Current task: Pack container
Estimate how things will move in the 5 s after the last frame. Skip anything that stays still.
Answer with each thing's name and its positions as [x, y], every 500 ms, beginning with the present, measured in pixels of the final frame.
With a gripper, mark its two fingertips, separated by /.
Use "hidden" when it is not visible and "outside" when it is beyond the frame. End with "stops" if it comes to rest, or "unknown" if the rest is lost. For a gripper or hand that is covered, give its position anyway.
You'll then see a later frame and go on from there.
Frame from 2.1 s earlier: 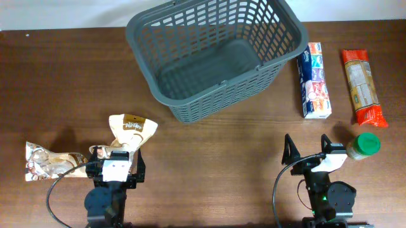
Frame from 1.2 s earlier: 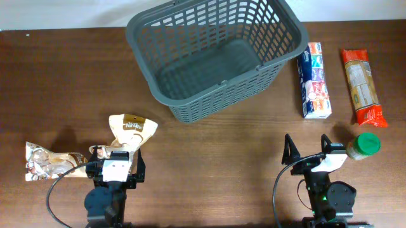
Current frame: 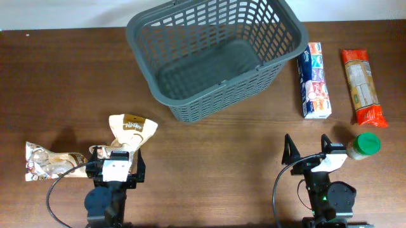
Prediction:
robot's left gripper: [101, 149]/[137, 150] [136, 147]/[166, 158] [165, 159]/[186, 182] [172, 161]/[188, 191] [146, 141]/[176, 173] [119, 102]/[159, 129] [110, 91]/[156, 120] [191, 111]/[228, 144] [192, 128]/[229, 152] [201, 125]/[236, 148] [219, 131]/[219, 131]
robot's right gripper: [289, 136]/[320, 135] [289, 136]/[320, 135] [289, 136]/[320, 135] [283, 136]/[310, 133] [288, 138]/[321, 131] [319, 117]/[365, 104] [329, 106]/[378, 94] [302, 61]/[342, 54] [303, 42]/[344, 29] [294, 9]/outside [266, 28]/[271, 26]

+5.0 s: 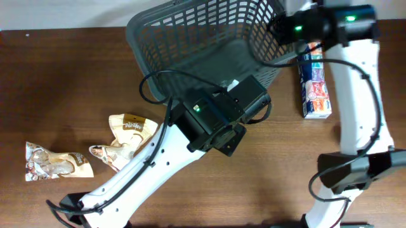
grey plastic basket: [217, 57] [217, 57] [217, 57] [217, 57] [217, 56] [217, 55] [217, 54] [218, 52] [221, 51] stops
robot's left gripper: [219, 131]/[219, 131] [221, 131]/[221, 131] [222, 132]/[222, 132] [221, 130]/[221, 130] [222, 120]/[222, 120] [207, 109]/[207, 109] [194, 111]/[194, 111] [182, 104]/[182, 104] [166, 99]/[166, 99] [164, 94]/[164, 94] [164, 94]/[164, 94]
robot's right gripper: [266, 28]/[271, 26] [270, 26]/[270, 26] [277, 21]/[277, 21] [269, 39]/[269, 39] [269, 44]/[269, 44] [269, 46]/[269, 46] [267, 49]/[267, 49] [268, 52]/[268, 52] [269, 60]/[269, 60] stops

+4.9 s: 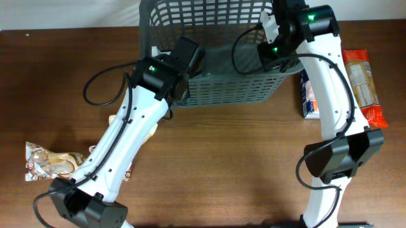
robot's left gripper: [164, 94]/[164, 94] [164, 92]/[164, 92] [165, 91]/[165, 91] [165, 90]/[165, 90] [122, 108]/[126, 107] [21, 154]/[77, 135] [15, 157]/[72, 137] stops
robot's right gripper: [269, 62]/[269, 62] [268, 62]/[268, 62] [268, 62]/[268, 62] [269, 55]/[269, 55] [309, 22]/[309, 22] outside [395, 83]/outside [385, 114]/outside [376, 126]/[395, 156] [371, 127]/[388, 156] [366, 126]/[383, 155]

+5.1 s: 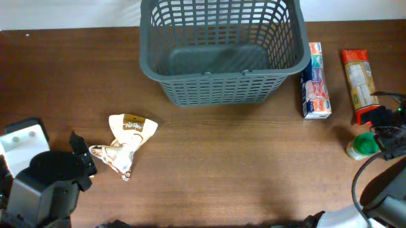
robot's right gripper: [363, 126]/[380, 155] [359, 130]/[376, 157] [358, 129]/[375, 156] [355, 131]/[372, 158] [354, 131]/[372, 157] [352, 131]/[369, 157] [351, 129]/[369, 155] [351, 129]/[368, 154] [347, 134]/[364, 159] [348, 135]/[363, 157] [349, 139]/[360, 155]

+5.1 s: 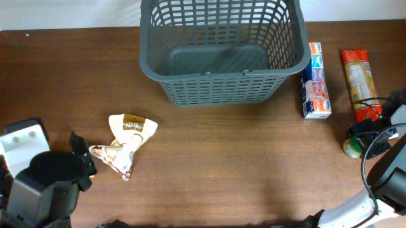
jar with green lid: [358, 146] [378, 109] [341, 38] hidden hidden hidden hidden hidden hidden hidden [249, 73]
robot's right gripper: [348, 140]/[360, 156] [368, 113]/[381, 129] [341, 16]/[360, 24] [257, 7]/[279, 3] [233, 37]/[252, 32] [235, 57]/[253, 53] [235, 74]/[252, 71] [236, 77]/[252, 74] [235, 81]/[252, 77] [232, 82]/[255, 77] [229, 64]/[257, 58]

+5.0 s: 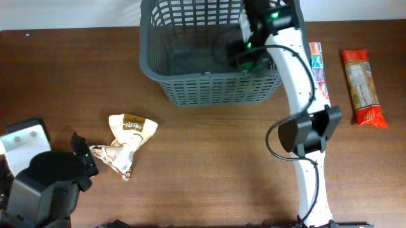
robot's right gripper: [229, 64]/[257, 58] [296, 19]/[333, 21] [375, 24]/outside [340, 55]/[371, 58] [308, 77]/[335, 76] [304, 79]/[331, 76] [304, 77]/[331, 74] [300, 85]/[326, 83] [297, 90]/[323, 89] stops

